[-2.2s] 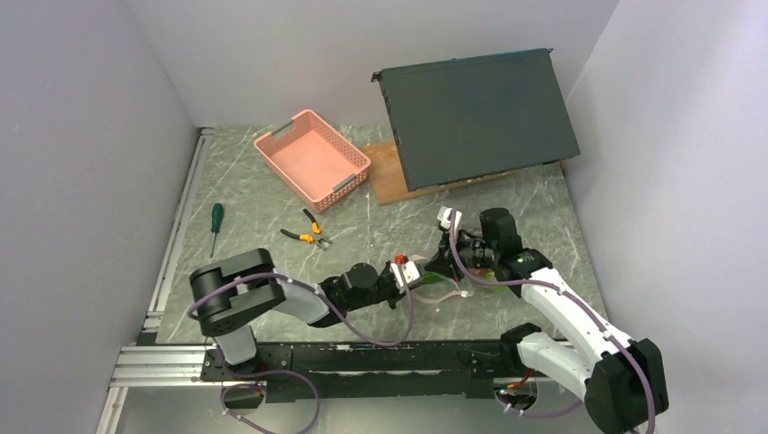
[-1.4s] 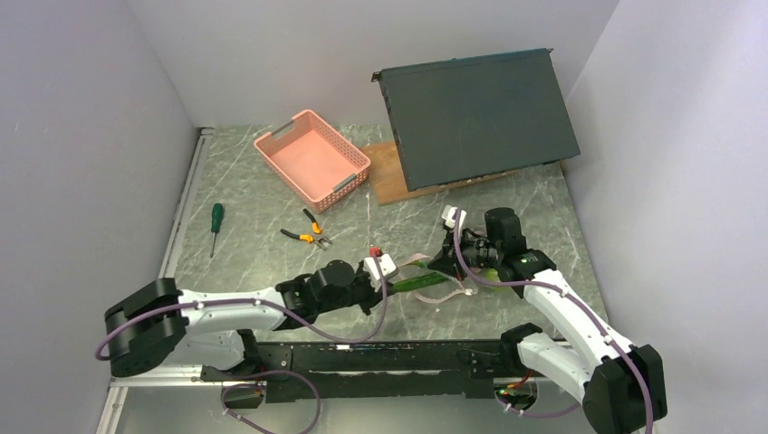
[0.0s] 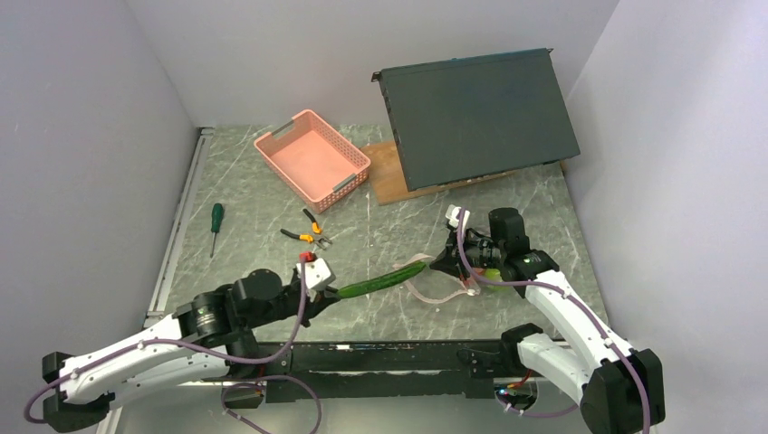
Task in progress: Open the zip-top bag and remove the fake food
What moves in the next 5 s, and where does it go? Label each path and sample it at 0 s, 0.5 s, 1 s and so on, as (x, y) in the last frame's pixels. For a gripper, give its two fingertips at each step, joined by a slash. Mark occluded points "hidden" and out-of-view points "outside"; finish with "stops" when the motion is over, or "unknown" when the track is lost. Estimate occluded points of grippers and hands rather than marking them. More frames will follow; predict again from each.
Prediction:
dark green cucumber: (380, 282) (366, 266) (350, 243) (330, 205) (318, 179) (312, 166) (312, 175) (301, 174) stops
robot's left gripper: (340, 295)/(340, 295) (326, 286)/(326, 286) (317, 269)/(317, 269) (306, 232)/(306, 232) (301, 209)/(301, 209) (302, 187)/(302, 187) (290, 176)/(317, 163) (290, 181)/(320, 173) (319, 212)/(342, 216) (362, 251)/(379, 265) (392, 268)/(408, 282)

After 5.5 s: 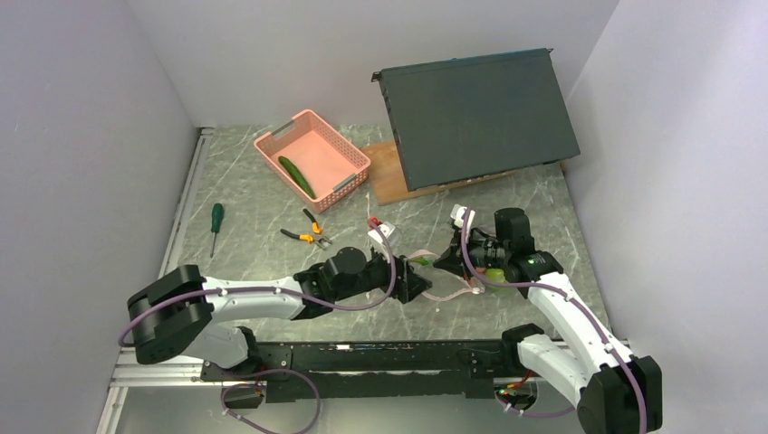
long green chili pepper: (446, 265) (448, 265) (450, 265) (450, 265) (450, 265) (450, 265) (441, 264) (430, 265) (419, 265) (402, 271) (391, 265)
robot's left gripper: (413, 268)/(431, 283) (410, 266)/(431, 279) (406, 262)/(426, 265) (404, 260)/(419, 262) (404, 255)/(414, 256) (407, 254)/(407, 254) (400, 258)/(400, 258) (396, 266)/(396, 266) (374, 263)/(374, 263) (349, 258)/(349, 258) (336, 249)/(336, 249)

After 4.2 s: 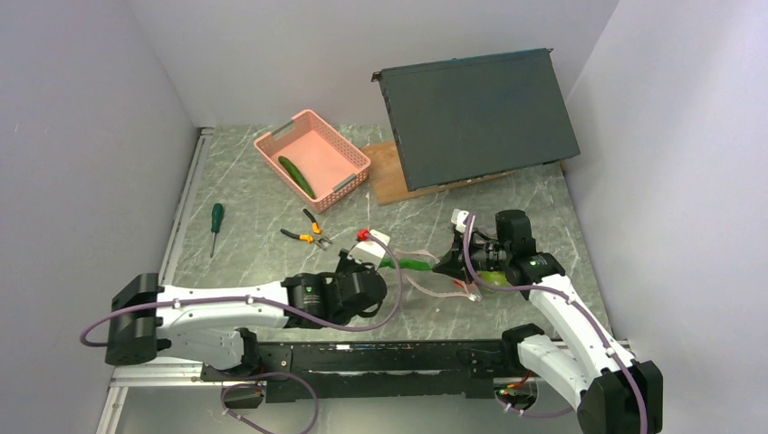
long green chili pepper: (414, 265) (397, 268) (385, 262) (358, 236) (327, 205) (315, 173) (313, 150) (311, 156) (307, 172) (321, 164) (322, 163)
robot's left gripper: (361, 260)/(361, 260) (344, 255)/(344, 255) (324, 241)/(324, 241) (293, 211)/(293, 211) (266, 181)/(266, 181) (254, 150)/(254, 150) (255, 129)/(255, 129) (261, 125)/(261, 125) (261, 127)/(274, 135) (245, 122)/(279, 134) (267, 158)/(300, 163)

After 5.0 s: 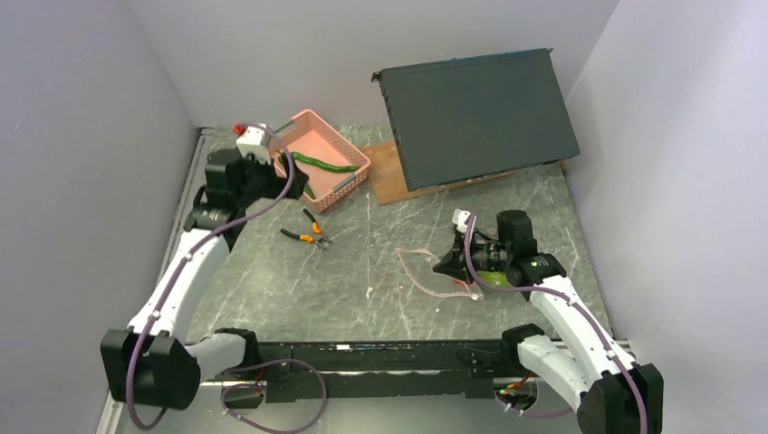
robot's left gripper: (275, 172)/(307, 176) (312, 231)/(337, 239) (335, 256)/(355, 268) (349, 270)/(368, 286) (358, 276)/(377, 295) (375, 289)/(391, 313) (391, 292)/(408, 317) (396, 290)/(414, 316) (404, 287)/(423, 312) (416, 280)/(436, 305) (430, 263)/(444, 284)

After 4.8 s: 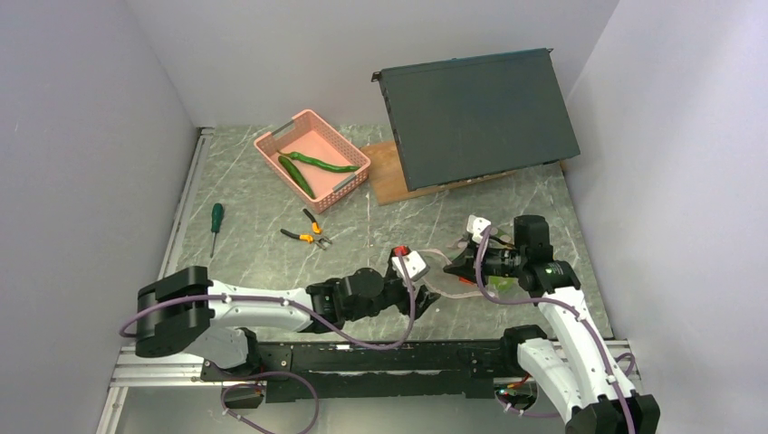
clear zip-top bag: (470, 269) (473, 269) (474, 270) (471, 271) (471, 270) (471, 270) (468, 270) (460, 271) stops
orange-red fake fruit: (466, 276) (467, 274) (468, 272) (467, 275) (466, 275) (465, 276) (462, 275) (456, 271) (451, 271) stops
red fake food piece: hidden hidden (524, 275) hidden hidden hidden hidden (492, 248) (488, 250) (498, 258) (504, 264)
robot's left gripper: (423, 270)/(439, 293) (429, 262)/(442, 282) (426, 269)/(438, 289) (427, 276)/(436, 294) (427, 278)/(435, 296) (426, 280)/(433, 295) (426, 281)/(432, 295) (426, 283)/(433, 297) (417, 281)/(428, 304) (414, 281)/(426, 303) (421, 278)/(429, 291)
robot's right gripper: (444, 268)/(444, 268) (445, 272)/(449, 259) (459, 272)/(467, 242) (480, 283)/(482, 259) (482, 277)/(483, 261) (478, 275)/(478, 271) (481, 278)/(480, 273) (471, 290)/(468, 276) (463, 295)/(459, 278) (466, 280)/(464, 265) (453, 280)/(451, 275)

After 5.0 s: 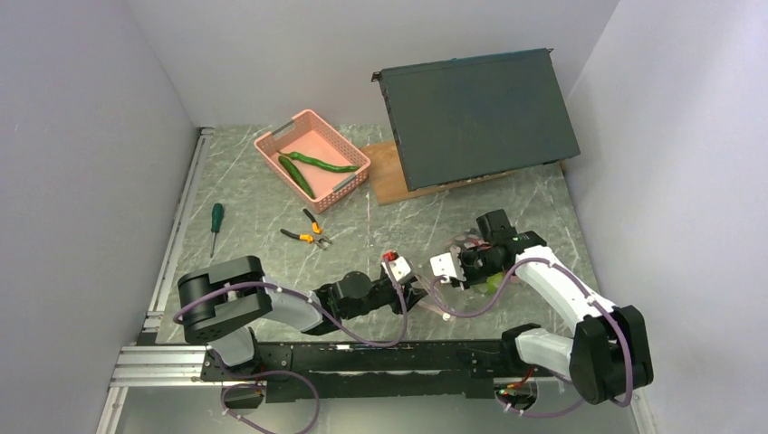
clear zip-top bag: (461, 275) (461, 276) (461, 278) (461, 278) (461, 278) (461, 278) (461, 278) (459, 280) (455, 282) (450, 286) (448, 287)
orange-red fake fruit: (446, 273) (446, 272) (445, 271) (445, 271) (447, 270) (448, 270) (447, 270) (446, 271) (439, 275) (430, 280) (427, 282)
red fake food piece: (504, 265) (506, 267) (509, 269) (509, 269) (509, 269) (509, 269) (509, 269) (508, 270) (505, 273) (498, 277) (494, 278)
robot's left gripper: (421, 278)/(429, 290) (412, 280)/(423, 298) (388, 284)/(399, 296) (378, 284)/(391, 294) (376, 282)/(389, 289) (382, 285)/(393, 293) (402, 279)/(411, 283) (418, 282)/(429, 282) (423, 284)/(423, 284) (420, 288)/(420, 288) (415, 287)/(416, 287)
robot's right gripper: (452, 281)/(451, 276) (456, 256)/(457, 244) (433, 278)/(436, 254) (424, 290)/(425, 261) (444, 273)/(451, 244) (450, 271)/(455, 240) (462, 262)/(465, 242) (448, 263)/(448, 256) (443, 267)/(444, 261) (435, 281)/(433, 268) (433, 283)/(432, 274)

